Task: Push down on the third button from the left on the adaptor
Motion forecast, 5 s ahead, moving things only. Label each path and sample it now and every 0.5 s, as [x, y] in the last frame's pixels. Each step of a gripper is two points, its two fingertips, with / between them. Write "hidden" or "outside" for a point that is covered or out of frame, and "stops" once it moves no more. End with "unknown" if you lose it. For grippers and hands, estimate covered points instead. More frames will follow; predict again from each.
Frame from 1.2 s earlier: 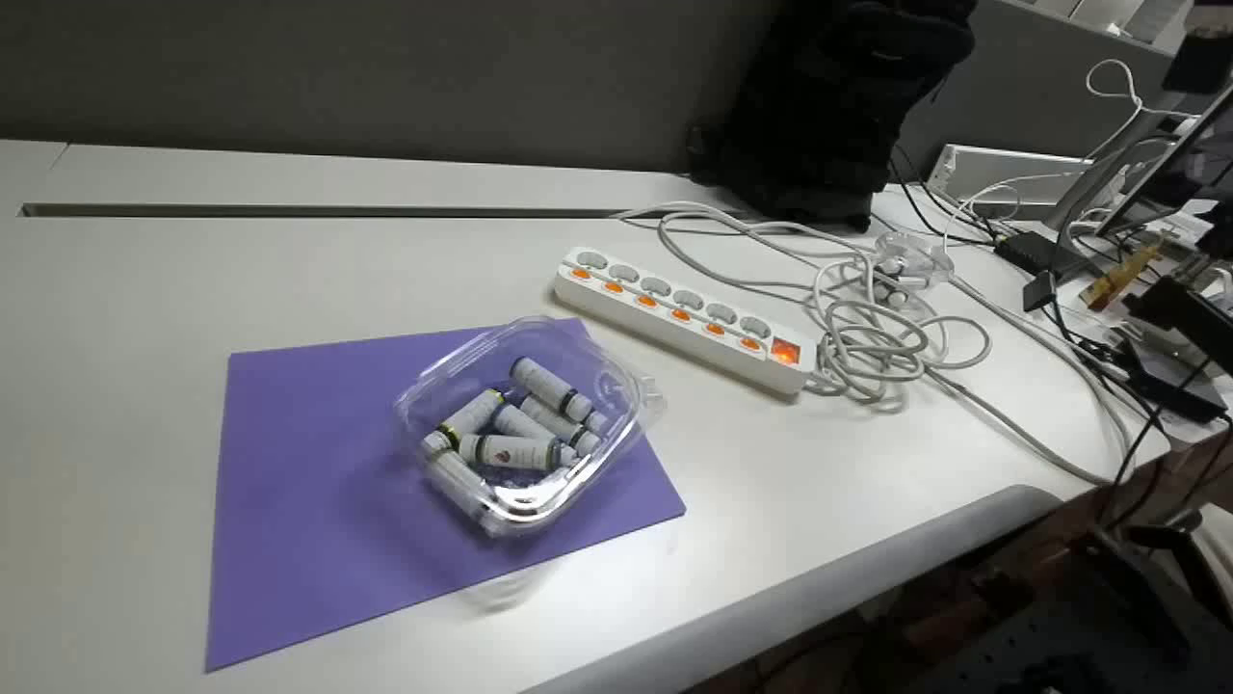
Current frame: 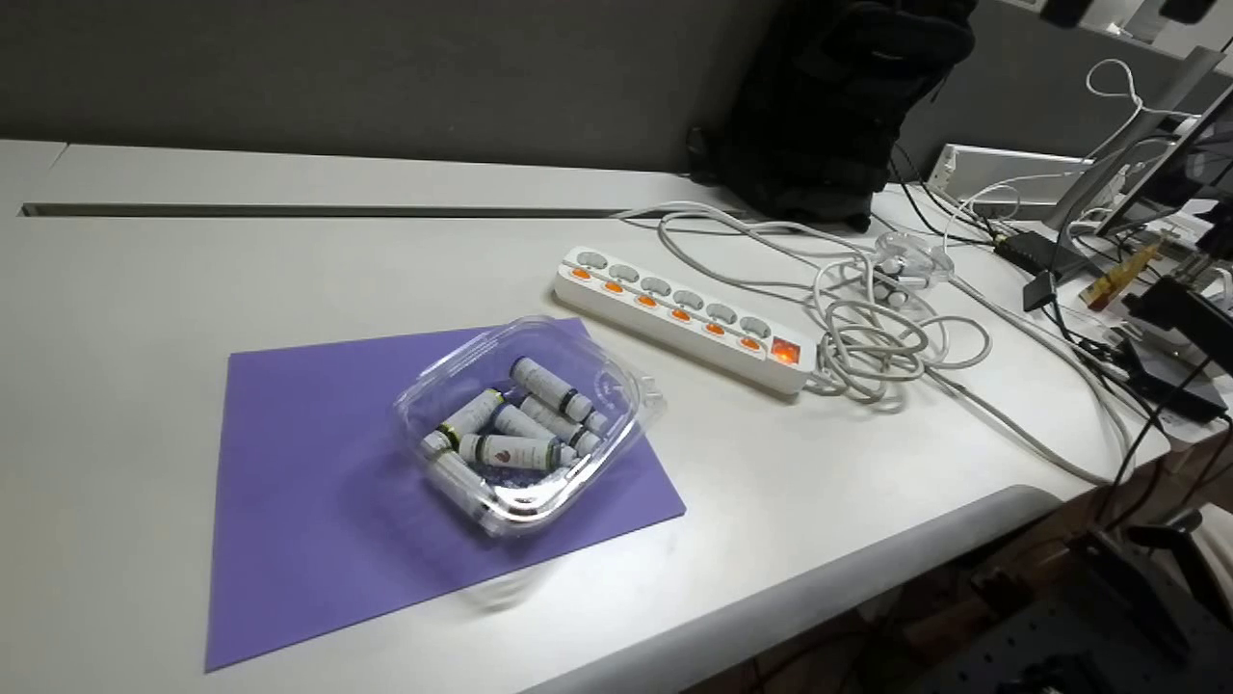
black two-finger robot gripper: [1060, 23]/[1181, 21] [886, 57]/[977, 57] [816, 95]/[883, 96] [753, 134]/[797, 135] [722, 166]/[745, 168] [696, 214]/[706, 216] [677, 251]/[685, 253] [655, 266]/[663, 267] [643, 275]/[651, 277] [637, 285]/[645, 287] [637, 293]/[645, 295]

